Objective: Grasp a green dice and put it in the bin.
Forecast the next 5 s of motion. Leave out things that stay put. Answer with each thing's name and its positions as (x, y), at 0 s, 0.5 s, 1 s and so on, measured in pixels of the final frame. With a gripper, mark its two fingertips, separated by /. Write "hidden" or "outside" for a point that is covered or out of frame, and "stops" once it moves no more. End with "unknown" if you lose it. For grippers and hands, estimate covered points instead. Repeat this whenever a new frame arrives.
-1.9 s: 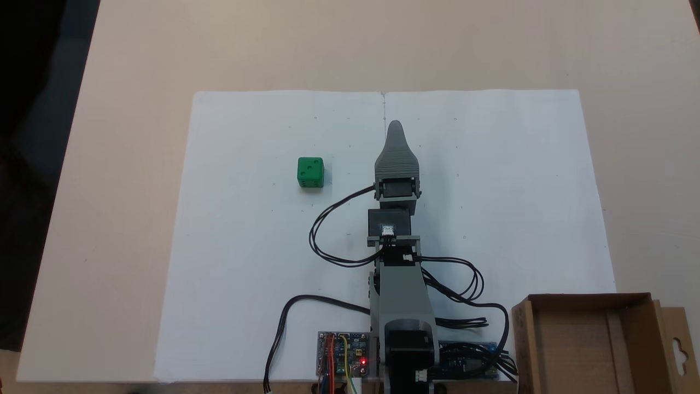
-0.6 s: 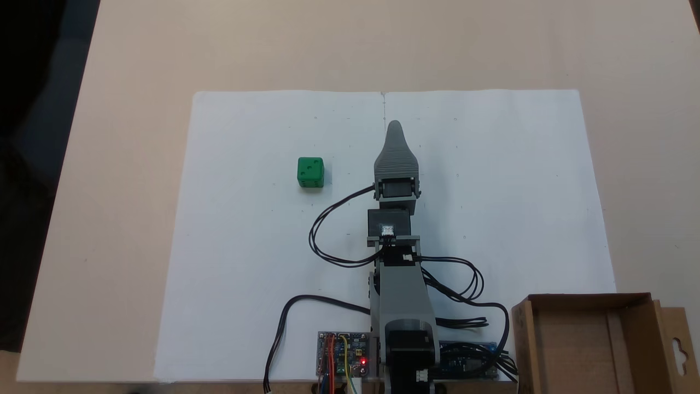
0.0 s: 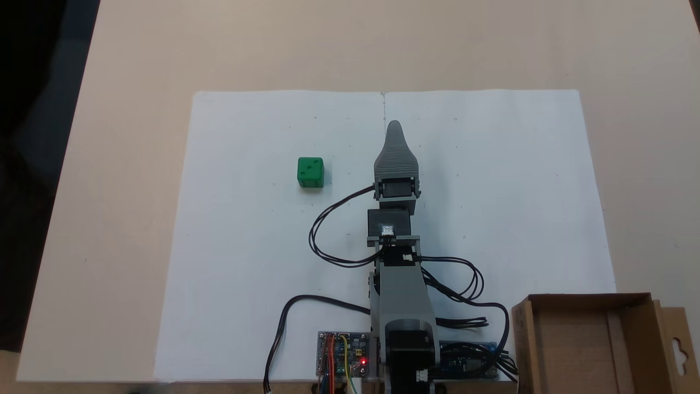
gripper: (396, 125)/(392, 141) (395, 117)/(392, 134) (393, 90)/(391, 123) (381, 107)/(380, 147) (357, 123)/(354, 162) (317, 124)/(315, 162) (307, 129)/(306, 165) (304, 133)/(303, 167) (305, 139)/(301, 172) (299, 144)/(296, 177) (304, 146)/(300, 177)

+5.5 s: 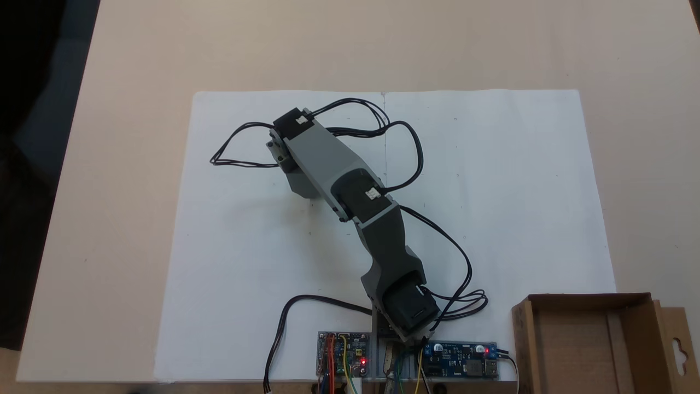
gripper: (305, 147)/(301, 179) (305, 150)/(301, 179) (306, 152)/(302, 178) (306, 157)/(303, 179) (305, 159)/(302, 177) (315, 152)/(312, 169) (397, 103)/(385, 118) (483, 105)/(468, 121) (574, 150)/(553, 163) (686, 266)/(657, 272) (663, 336)/(635, 339)

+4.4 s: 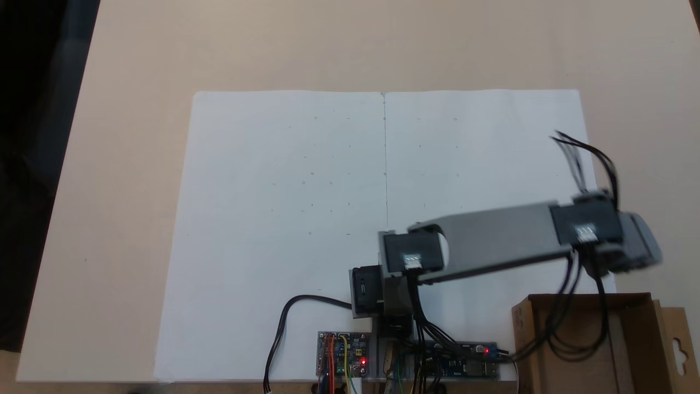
gripper: (660, 232)/(633, 241) (677, 332)/(648, 335) (650, 337)/(617, 341) (677, 320)/(627, 330) (672, 106)/(627, 138) (488, 18)/(472, 62) (404, 80)/(400, 119) (392, 145)/(390, 179) (392, 147)/(389, 176) (396, 127)/(392, 148) (397, 125)/(393, 140)

